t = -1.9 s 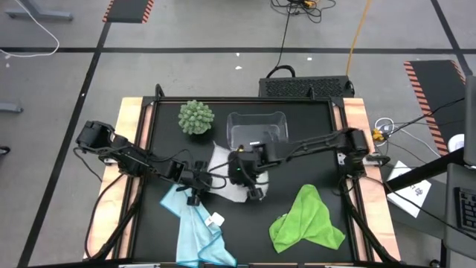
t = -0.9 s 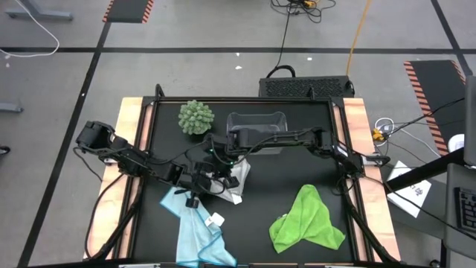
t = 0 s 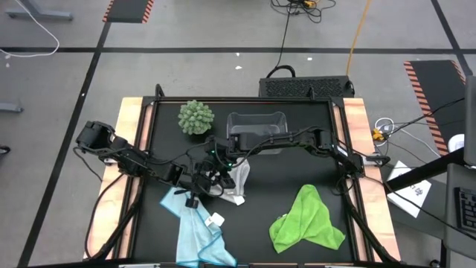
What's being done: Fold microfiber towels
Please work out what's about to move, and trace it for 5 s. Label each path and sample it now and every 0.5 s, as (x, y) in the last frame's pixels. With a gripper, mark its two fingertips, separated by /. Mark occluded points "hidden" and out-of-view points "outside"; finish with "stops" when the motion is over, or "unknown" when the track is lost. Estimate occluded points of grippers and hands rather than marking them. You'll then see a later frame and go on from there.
light grey microfiber towel: (225, 179) (216, 176) stops
left gripper: (211, 180)/(210, 185) (202, 181)/(199, 192) (195, 176)/(191, 190) (192, 179)/(189, 188) (191, 180)/(190, 186) (190, 181)/(190, 185) (189, 181)/(190, 184) (189, 181)/(190, 184) stops
right gripper: (213, 179)/(217, 175) (217, 177)/(222, 167) (224, 182)/(226, 168) (226, 192)/(226, 177) (223, 197)/(223, 185) (220, 197)/(220, 190) (215, 190)/(215, 186) (208, 181)/(209, 177) (210, 183)/(210, 176) (211, 186)/(212, 175) (213, 190)/(215, 178)

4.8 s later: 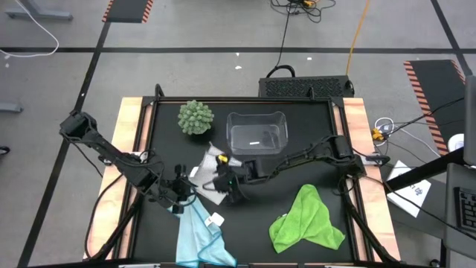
left gripper: (191, 179)/(191, 182) (192, 177)/(192, 182) (193, 176)/(193, 181) (193, 177)/(193, 181) (194, 178)/(193, 182) (198, 182)/(197, 185) (201, 182)/(200, 186) (203, 182)/(203, 186) (205, 182)/(204, 186) stops
right gripper: (211, 187)/(213, 174) (216, 196)/(217, 183) (219, 203)/(220, 191) (216, 203)/(216, 195) (214, 201)/(214, 197) (218, 197)/(217, 194) (219, 192)/(219, 188) (221, 186)/(220, 183) stops

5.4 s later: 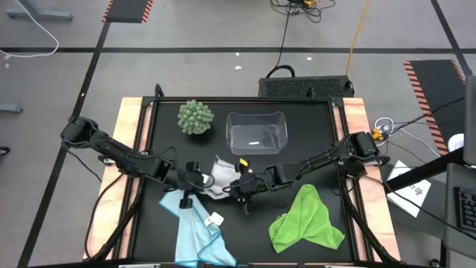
light grey microfiber towel: (222, 178) (225, 177) (230, 172) (234, 167) stops
left gripper: (210, 179)/(208, 182) (210, 172)/(209, 176) (213, 165)/(212, 169) (216, 159)/(214, 162) (216, 156)/(214, 160) (219, 155)/(217, 160) (221, 154)/(219, 160) (222, 153)/(219, 162) (222, 152)/(219, 164) stops
right gripper: (228, 192)/(228, 188) (238, 186)/(238, 182) (245, 179)/(245, 176) (252, 175)/(253, 169) (259, 177)/(260, 165) (256, 179)/(257, 166) (254, 180)/(256, 166) (255, 179)/(256, 167) stops

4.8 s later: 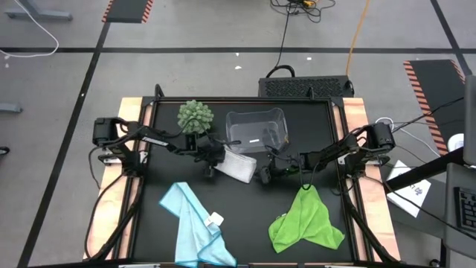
left gripper: (225, 150)/(221, 164) (226, 150)/(221, 164) (226, 150)/(222, 165) (227, 151)/(223, 165) (228, 151)/(224, 166) (228, 152)/(224, 166) (228, 154)/(224, 165) (227, 157)/(225, 164) stops
right gripper: (256, 176)/(257, 168) (254, 174)/(255, 168) (253, 174)/(255, 168) (251, 176)/(256, 169) (249, 178)/(257, 170) (249, 177)/(259, 169) (248, 174)/(257, 168) (248, 171)/(254, 167) (249, 167)/(253, 164) (250, 164)/(253, 161) (248, 162)/(251, 159)

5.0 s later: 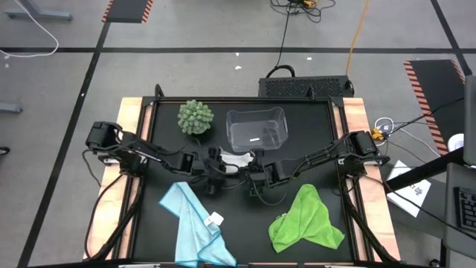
light grey microfiber towel: (236, 162) (236, 162) (240, 159) (246, 135) (251, 114) (252, 119) (253, 127) (254, 124) (252, 137) (251, 141) (250, 141)
left gripper: (225, 157)/(223, 164) (226, 157)/(225, 163) (232, 158)/(231, 163) (236, 136)/(235, 140) (241, 116)/(239, 119) (244, 118)/(243, 122) (246, 125)/(245, 128) (248, 124)/(246, 127) (245, 134)/(243, 138) (245, 136)/(242, 141) (244, 134)/(241, 142)
right gripper: (248, 162)/(251, 159) (248, 162)/(251, 159) (250, 159)/(253, 156) (253, 138)/(255, 135) (257, 119)/(258, 116) (258, 122)/(259, 118) (259, 128)/(260, 125) (260, 126)/(260, 123) (264, 134)/(265, 131) stops

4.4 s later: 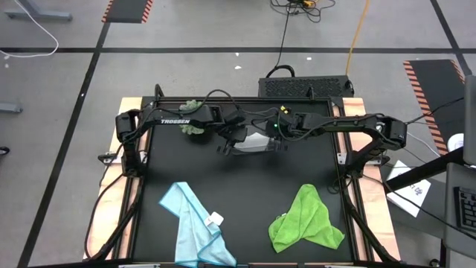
left gripper: (245, 136)/(242, 141) (244, 134)/(241, 141) (244, 133)/(240, 142) (241, 134)/(237, 146) (229, 151)/(225, 164) (220, 162)/(216, 175) (216, 163)/(212, 176) stops
right gripper: (264, 137)/(265, 132) (264, 138)/(264, 132) (263, 139)/(264, 131) (262, 139)/(262, 131) (258, 140)/(258, 131) (252, 141)/(253, 133) (245, 142)/(246, 136) (246, 136)/(248, 133) (244, 139)/(246, 136) stops

